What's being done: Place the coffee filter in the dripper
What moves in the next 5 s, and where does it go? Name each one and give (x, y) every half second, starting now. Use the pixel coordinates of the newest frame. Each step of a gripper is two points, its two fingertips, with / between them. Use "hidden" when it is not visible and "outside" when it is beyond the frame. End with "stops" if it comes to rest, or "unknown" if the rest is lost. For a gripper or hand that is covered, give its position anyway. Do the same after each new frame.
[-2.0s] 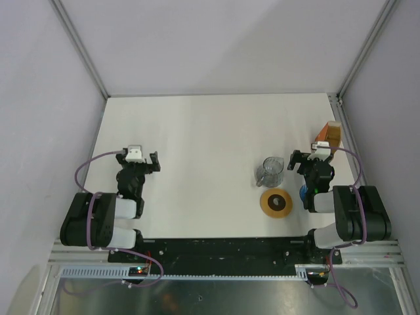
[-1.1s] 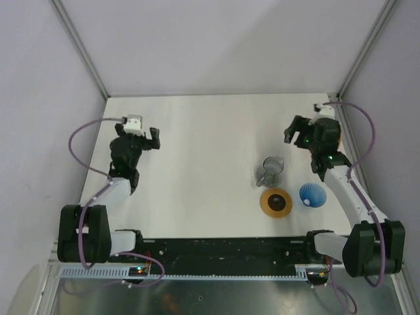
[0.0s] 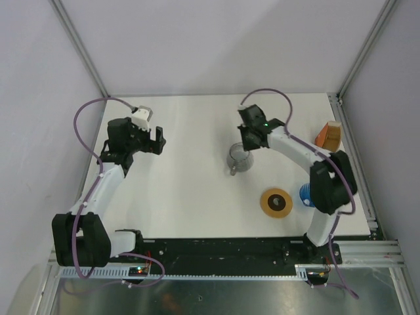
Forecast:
glass carafe with handle: (240, 158) (200, 148) (199, 148) (199, 148) (199, 148) (199, 148) (201, 150) (205, 161) (206, 165) stops
wooden ring dripper holder: (276, 203) (276, 203) (276, 203) (276, 203) (276, 203) (276, 203) (276, 203) (276, 204) (276, 204) (265, 184) (239, 163)
robot's left gripper: (145, 134)/(165, 141) (145, 135)/(165, 142) (149, 138)/(168, 145) (157, 141)/(173, 149) (185, 152)/(196, 164) (185, 157)/(192, 163) (190, 158)/(191, 159) (191, 169)/(192, 171) (193, 169)/(195, 176) (183, 150)/(191, 169) (159, 135)/(175, 148)
robot's right gripper: (247, 148)/(247, 148) (207, 138)/(207, 138) (203, 140)/(208, 139) (207, 137)/(226, 131) (253, 173)/(273, 170) (269, 194)/(281, 193) (268, 194)/(280, 194) (268, 203)/(277, 202) (271, 203)/(272, 203) (263, 187)/(263, 187) (237, 156)/(237, 156)

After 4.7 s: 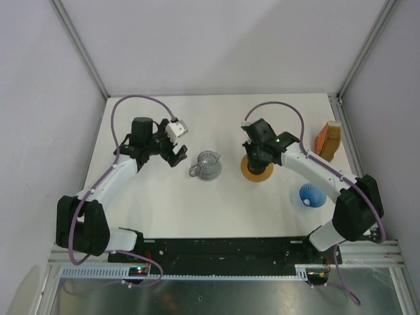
wooden ring dripper holder: (257, 167) (224, 160) (206, 159) (207, 161) (208, 160) stops
robot's left gripper: (174, 139)/(186, 156) (156, 137)/(172, 147) (156, 137)/(173, 147) (157, 137)/(173, 148) (158, 138)/(174, 149) (159, 140)/(175, 151) (168, 150)/(180, 162) (178, 167)/(188, 178) (182, 163)/(193, 174) (180, 163)/(192, 174) (177, 157)/(191, 167)
robot's right gripper: (252, 167)/(252, 167) (216, 150)/(216, 150) (203, 162)/(203, 162) (203, 161)/(204, 161) (196, 158)/(205, 154) (211, 142)/(231, 134) (320, 165)/(343, 178) (329, 185)/(347, 204) (320, 193)/(333, 211) (315, 192)/(327, 208) (315, 191)/(324, 204)

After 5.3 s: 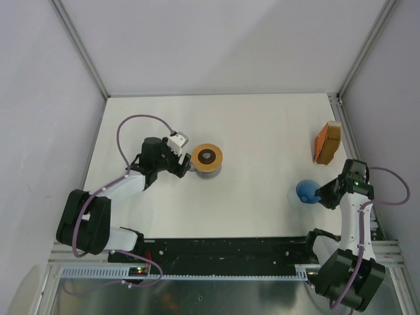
blue ribbed cone dripper: (309, 192) (301, 185) (280, 171) (245, 147) (207, 138) (204, 146) stops
robot's left gripper: (176, 155)/(190, 166) (174, 155)/(188, 166) (161, 150)/(177, 159) (158, 141)/(175, 151) (160, 139)/(176, 149) (160, 139)/(176, 149) (172, 124)/(186, 132) (185, 133)/(196, 137) (194, 138)/(199, 140) (197, 140)/(197, 140) (198, 141)/(198, 141)
robot's right gripper: (316, 195)/(319, 200) (313, 193)/(313, 193) (291, 177)/(291, 177) (254, 138)/(254, 138) (218, 137)/(218, 137) (215, 144)/(215, 144) (212, 140)/(212, 140) (215, 139)/(215, 139) stops

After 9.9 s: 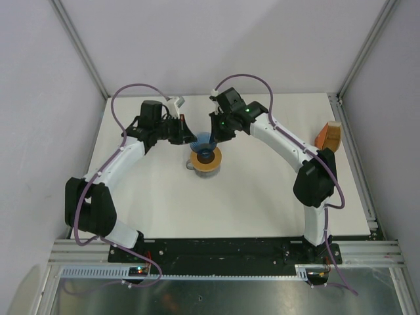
robot's left gripper: (197, 140)/(197, 140) (197, 139)/(197, 139) (198, 140)/(198, 140) (198, 139)/(198, 139) (199, 138)/(199, 138) (199, 137)/(199, 137) (198, 139)/(198, 139) (193, 143)/(199, 144) (189, 134)/(199, 135) (172, 126)/(187, 130) (168, 128)/(183, 133)
robot's right gripper: (213, 142)/(213, 142) (213, 142)/(213, 142) (213, 141)/(213, 141) (213, 140)/(213, 140) (213, 141)/(213, 141) (213, 141)/(213, 141) (211, 143)/(217, 142) (210, 143)/(219, 143) (206, 136)/(218, 135) (281, 115)/(295, 120) (334, 154)/(339, 158)

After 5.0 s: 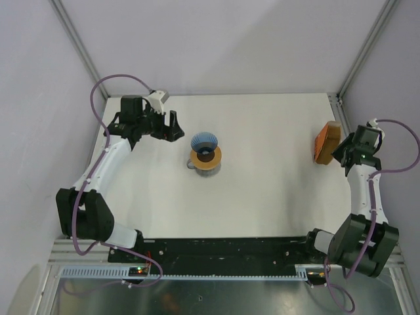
robot's right gripper: (335, 152)/(339, 155) (328, 139)/(331, 141) (328, 137)/(331, 138) (328, 133)/(329, 133) (328, 134)/(328, 134) (330, 133)/(331, 133) (329, 132)/(331, 133) (327, 134)/(329, 135) stops

